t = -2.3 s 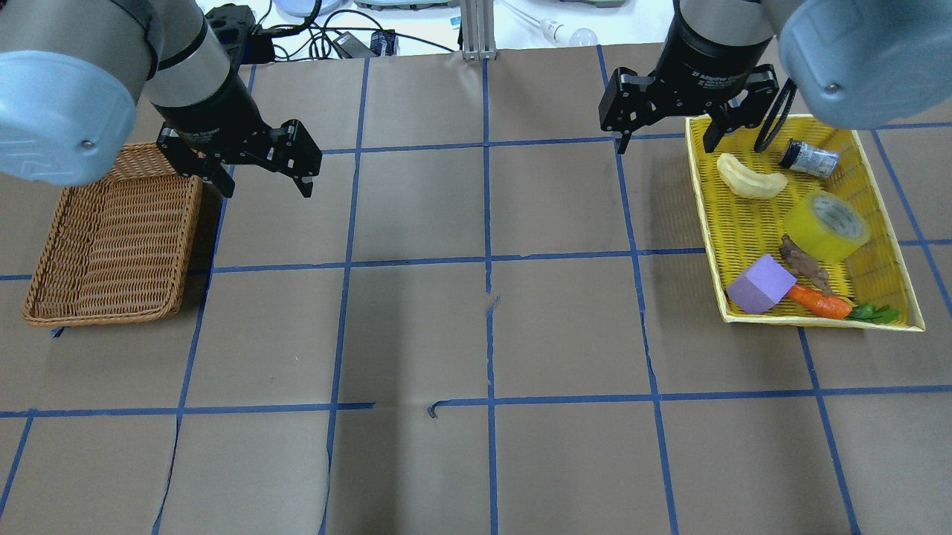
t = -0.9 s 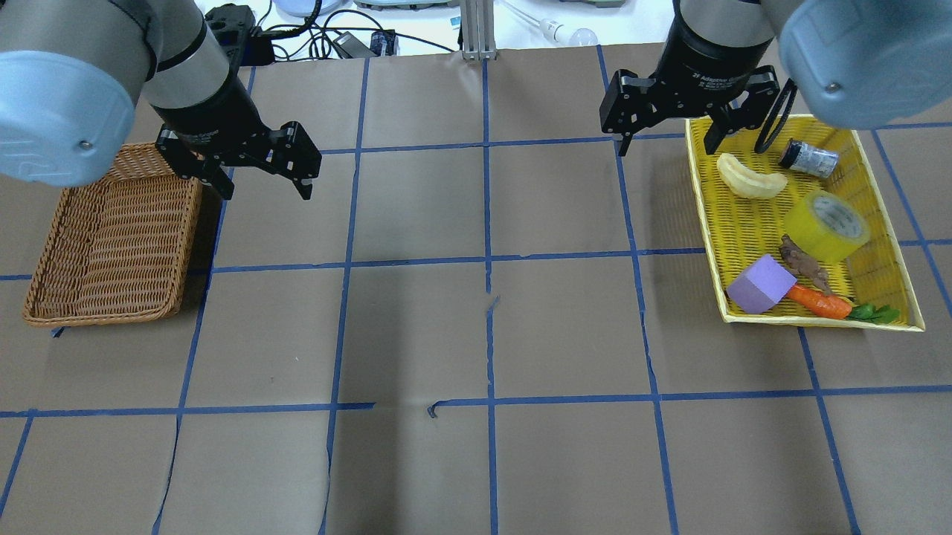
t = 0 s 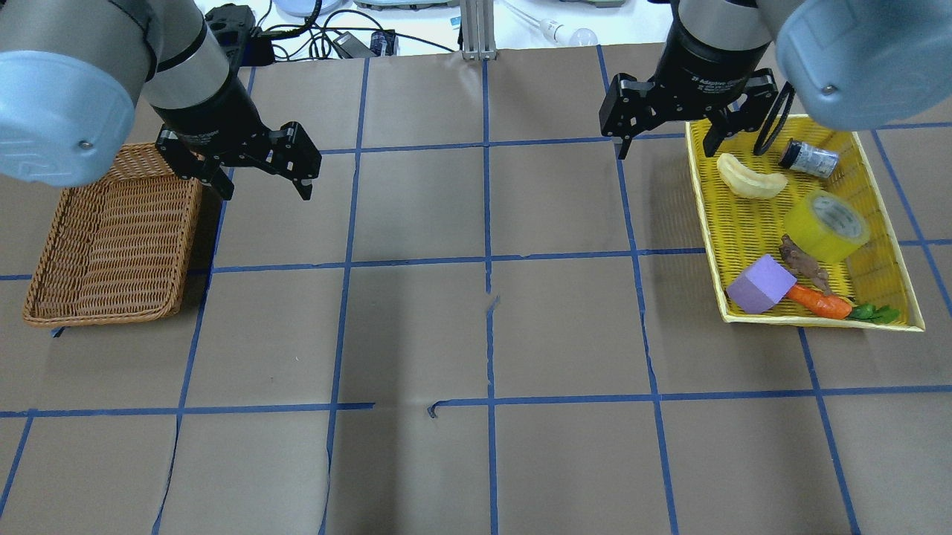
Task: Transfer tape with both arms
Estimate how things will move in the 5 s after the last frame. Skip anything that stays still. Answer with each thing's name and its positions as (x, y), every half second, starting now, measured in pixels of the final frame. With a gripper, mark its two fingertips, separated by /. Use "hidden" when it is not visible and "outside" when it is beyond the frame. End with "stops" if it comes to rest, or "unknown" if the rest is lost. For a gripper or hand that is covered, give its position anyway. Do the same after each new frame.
yellow tape roll: (827, 227) (827, 227) (827, 227) (827, 227) (828, 229) (829, 232) (837, 234) (850, 234) (767, 201) (684, 167) (619, 176)
robot's right gripper: (624, 152)/(704, 150) (627, 148)/(707, 148) (697, 144)/(776, 148) (780, 159)/(847, 156) (803, 194)/(853, 183) (795, 220)/(837, 209) (802, 233)/(831, 226) (816, 232)/(827, 229) (804, 180)/(817, 177) (666, 150)/(680, 147) (542, 180)/(555, 176)

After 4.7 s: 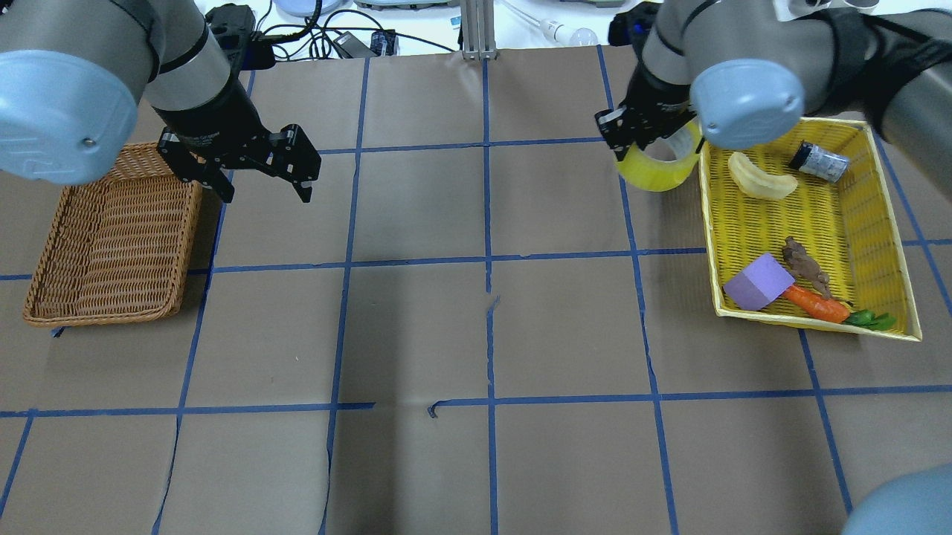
yellow tape roll: (657, 156) (600, 185) (543, 214) (491, 241) (491, 239) (491, 239) (491, 239) (491, 239) (492, 240) (473, 238) (437, 234)
robot's left gripper: (234, 198)/(306, 197) (231, 196)/(303, 195) (225, 196)/(297, 197) (206, 194)/(277, 195) (210, 195)/(281, 195) (284, 197)/(352, 188) (384, 195)/(443, 181) (428, 226)/(481, 215) (447, 259)/(493, 253) (458, 256)/(478, 253) (404, 236)/(416, 236)
robot's right gripper: (621, 154)/(635, 151) (516, 194)/(528, 191) (470, 237)/(481, 233) (459, 247)/(478, 240) (466, 204)/(521, 188) (586, 164)/(656, 156) (643, 149)/(722, 144) (643, 130)/(723, 125) stops

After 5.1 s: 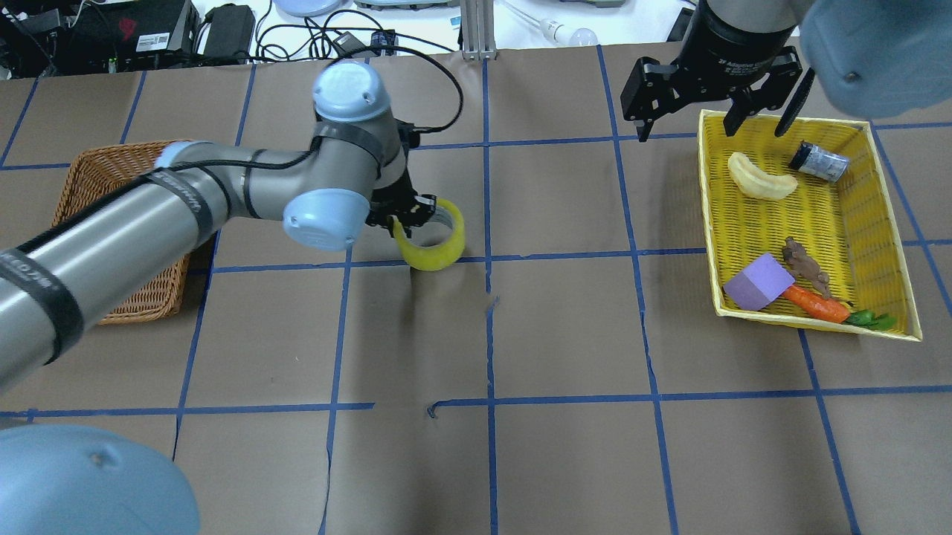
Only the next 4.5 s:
yellow tape roll: (430, 233) (315, 239) (199, 245) (95, 249) (105, 247) (115, 244) stops
robot's left gripper: (381, 228)/(393, 228) (228, 201)/(242, 201) (87, 229)/(101, 230) (55, 250)/(69, 251) (77, 234)/(92, 234) (68, 200)/(126, 196) (150, 177)/(214, 166) (228, 195)/(298, 187) (248, 206)/(320, 200) (253, 212)/(326, 208)

